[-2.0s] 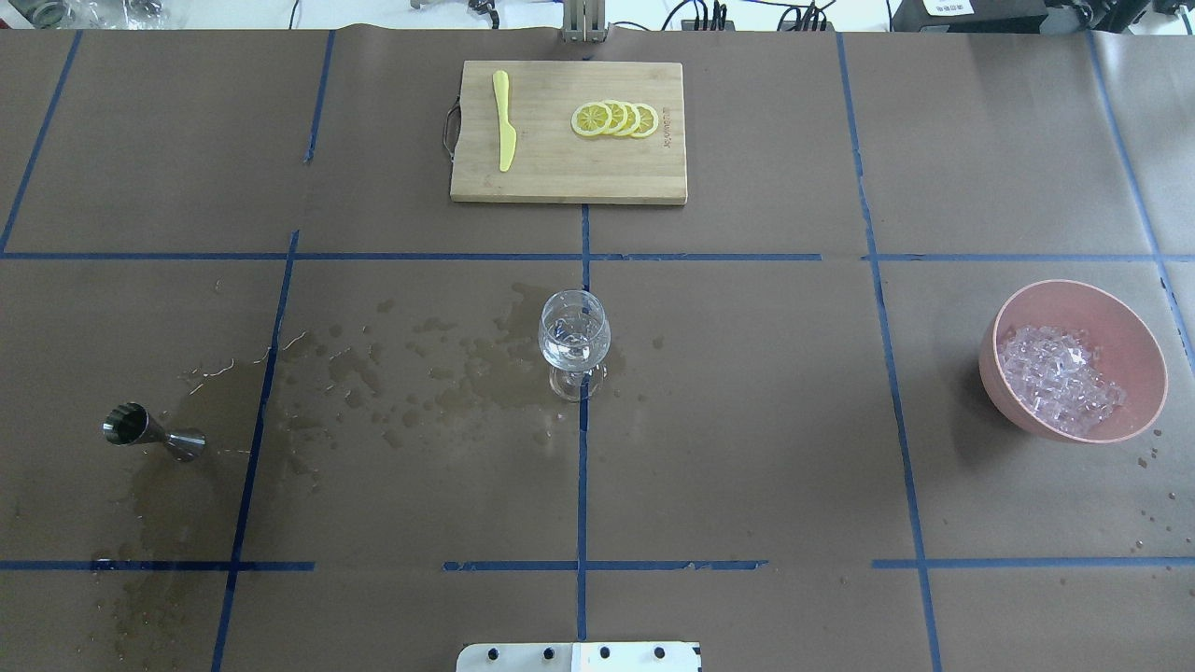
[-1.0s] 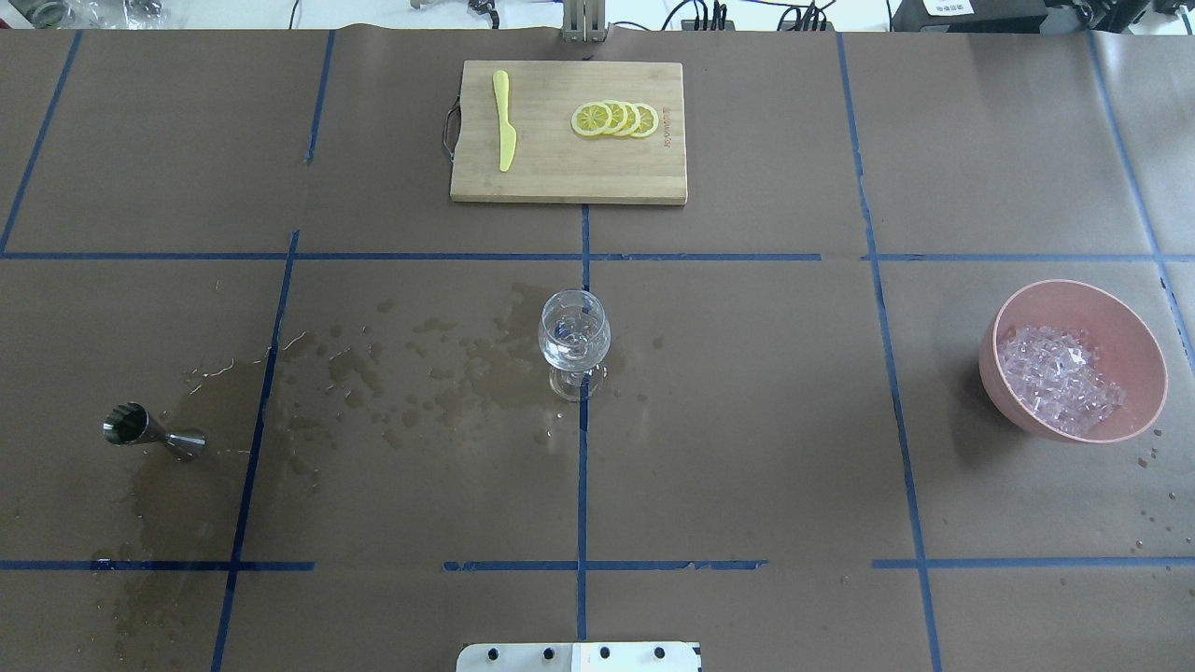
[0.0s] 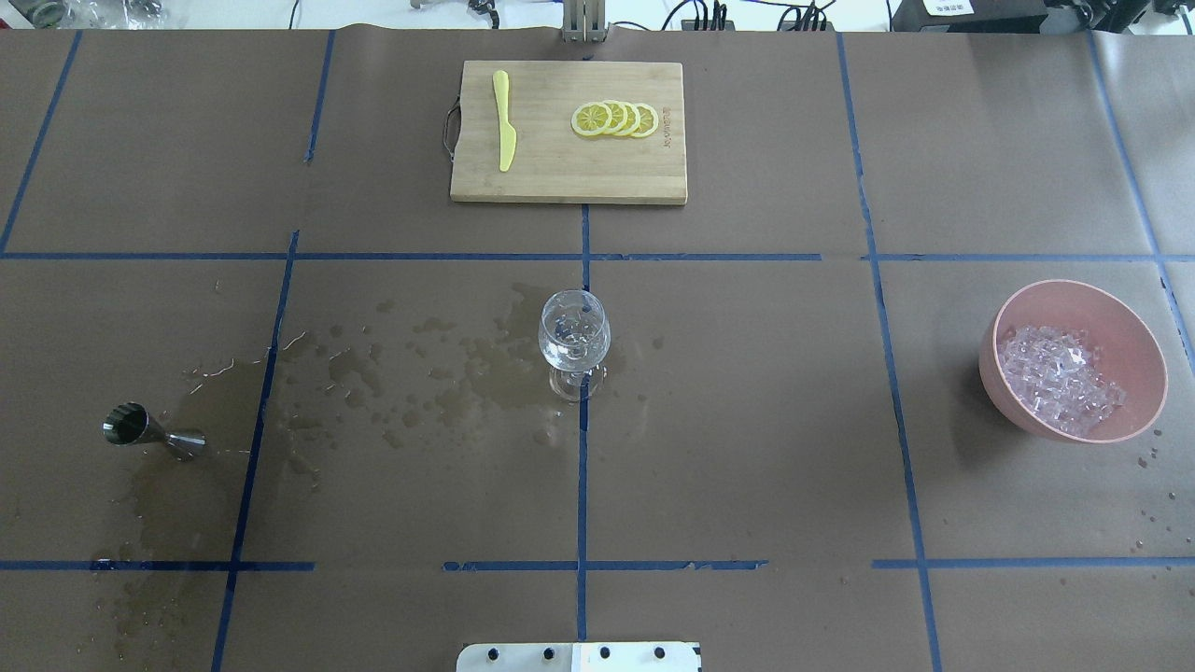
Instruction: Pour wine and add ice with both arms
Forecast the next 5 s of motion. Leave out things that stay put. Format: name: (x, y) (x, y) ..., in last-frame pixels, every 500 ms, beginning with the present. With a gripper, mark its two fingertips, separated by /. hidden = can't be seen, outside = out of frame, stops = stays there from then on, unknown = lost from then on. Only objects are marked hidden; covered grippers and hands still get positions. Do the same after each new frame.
robot's left gripper: outside outside outside/(10, 261) (94, 317)/(156, 339) (91, 385)/(160, 404) (88, 413)/(160, 431) (89, 437)/(161, 454) (109, 442)/(179, 458) (125, 442)/(194, 457) (140, 440)/(198, 456) (142, 432)/(196, 449)

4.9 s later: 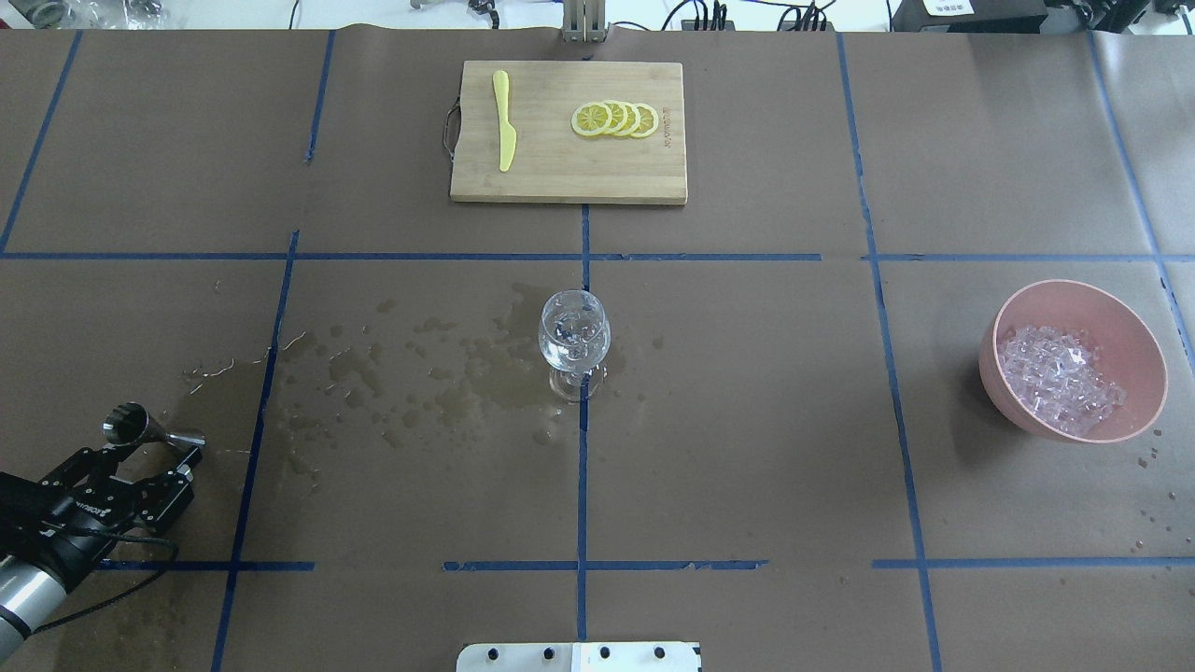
steel jigger: (153, 431) (153, 431) (153, 431) (152, 430) (168, 422) (225, 398) (310, 367) (398, 354) (465, 339) (501, 309) (511, 296)
robot's left gripper: (144, 434)/(197, 451) (132, 421)/(187, 438) (141, 419)/(190, 434) (160, 419)/(179, 426) (170, 411)/(187, 417) (239, 386)/(255, 392) (321, 353)/(338, 360) (414, 341)/(432, 350) (464, 323)/(482, 333) (486, 300)/(503, 310) (490, 281)/(505, 294)

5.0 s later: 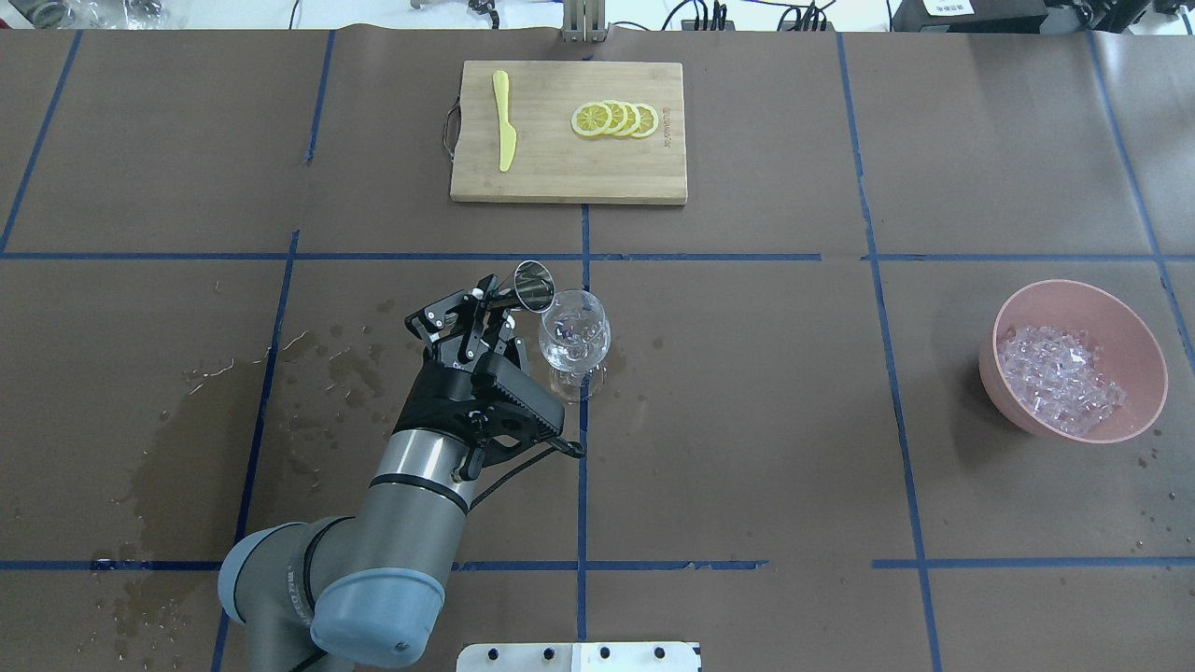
steel jigger: (512, 295) (503, 283) (501, 281) (503, 276) (510, 270) (469, 269) (365, 281) (259, 306) (176, 333) (153, 334) (143, 335)
robot's left gripper: (491, 279)/(505, 292) (493, 262)/(504, 276) (494, 256)/(501, 270) (498, 252)/(500, 267) (509, 245)/(510, 261) (486, 240)/(488, 256) (354, 258)/(361, 273) (197, 293)/(213, 307) (143, 315)/(160, 327) (148, 320)/(166, 330) (150, 322)/(169, 331)

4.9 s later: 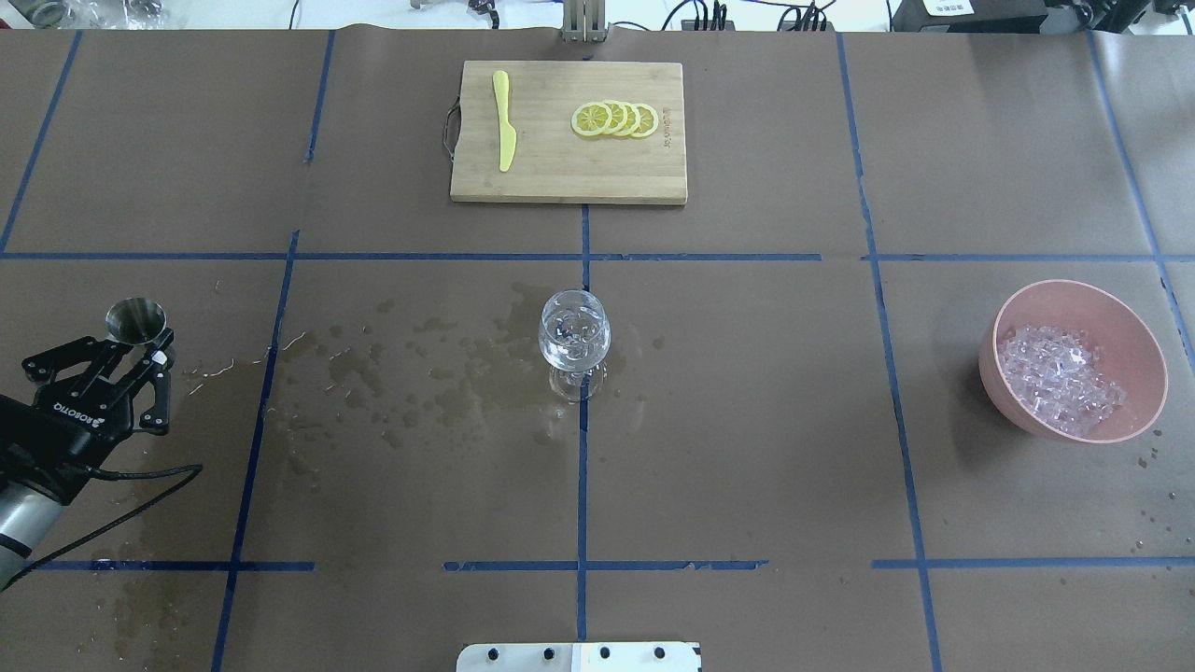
steel jigger: (142, 332) (146, 347) (150, 363) (161, 374) (172, 386) (177, 392) stops
robot's left gripper: (150, 322)/(169, 331) (151, 327)/(169, 333) (164, 354)/(179, 357) (188, 379)/(203, 382) (188, 382)/(203, 386) (189, 383)/(204, 387) (187, 385)/(204, 389) (183, 385)/(207, 391) (166, 392)/(209, 405) (136, 420)/(197, 448) (60, 427)/(122, 464)

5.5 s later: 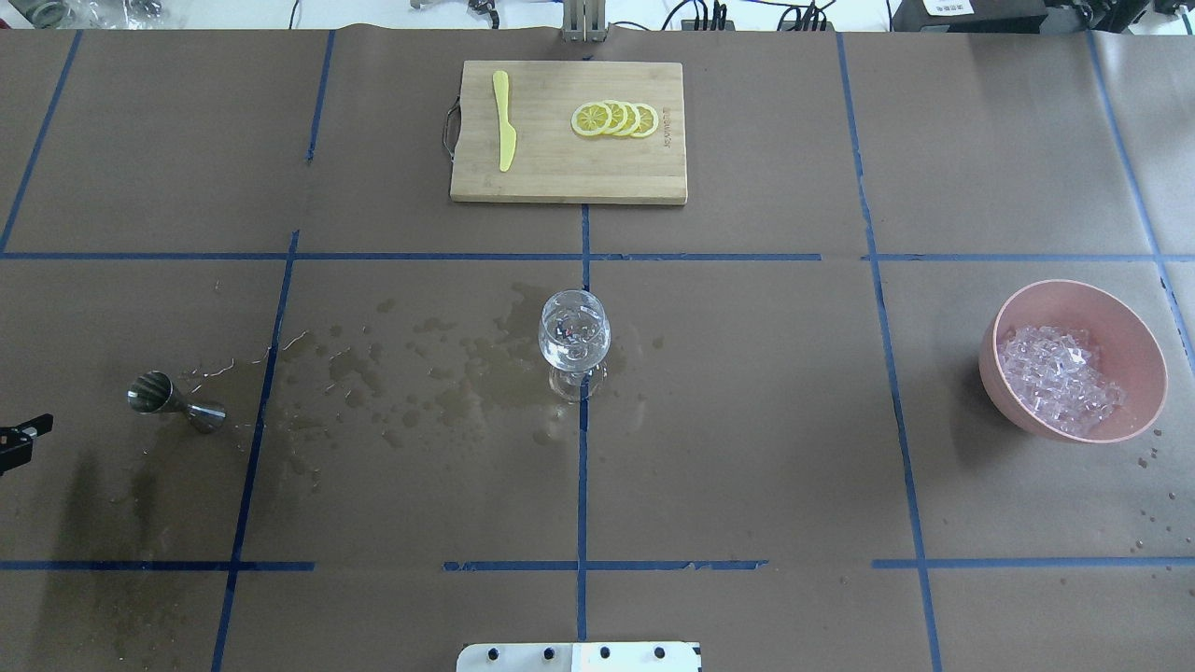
clear ice cube: (1048, 351) (1048, 351) (1048, 351) (1048, 351) (1048, 351) (1048, 351) (1054, 353) (924, 319) (757, 290) (588, 310) (552, 314)
robot's left gripper: outside/(51, 425) outside outside outside outside outside outside outside outside stops
robot's right gripper: outside (1171, 318)/outside (1085, 351)/(1152, 345) (1054, 359)/(1120, 358) (1037, 357)/(1095, 357) (1039, 355)/(1073, 354) (1047, 350)/(1063, 350) (978, 285)/(994, 288) (750, 278)/(767, 286) (562, 303)/(581, 314) (538, 304)/(557, 316)

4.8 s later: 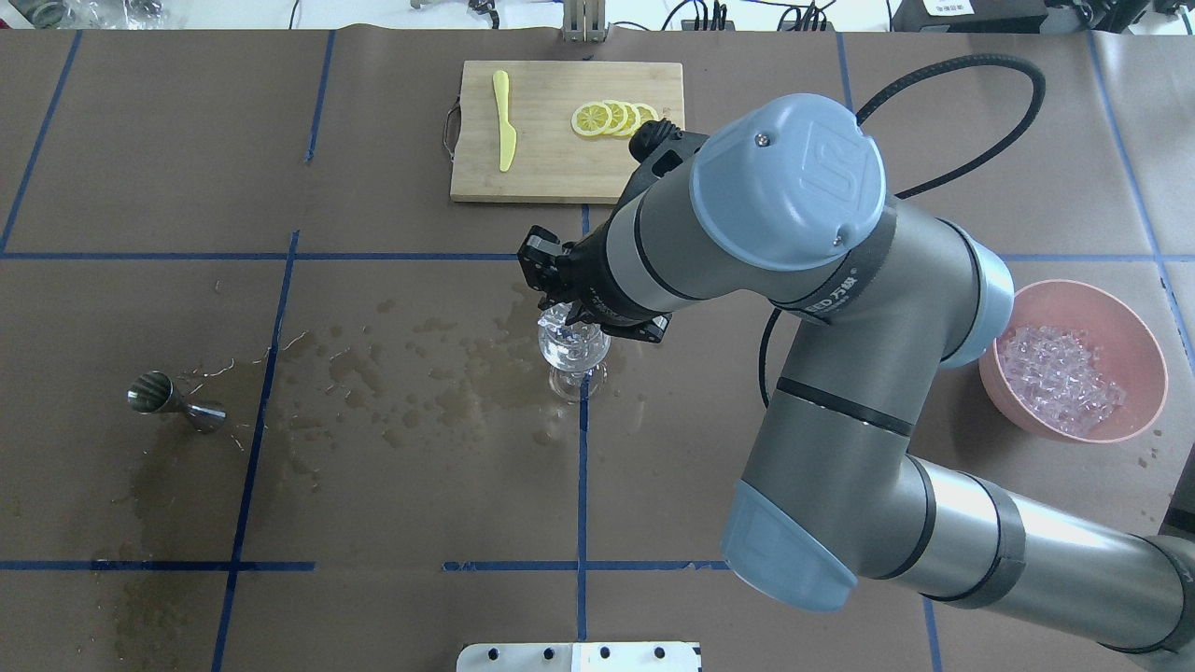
clear ice cube: (555, 314) (550, 314) (555, 312) (567, 326) (573, 335) stops
robot's right gripper: (540, 305)/(559, 317) (540, 302)/(559, 313) (546, 302)/(564, 313) (535, 293)/(580, 320) (559, 277)/(606, 308) (720, 260)/(766, 283) (953, 225)/(997, 235) (1180, 212)/outside outside outside outside

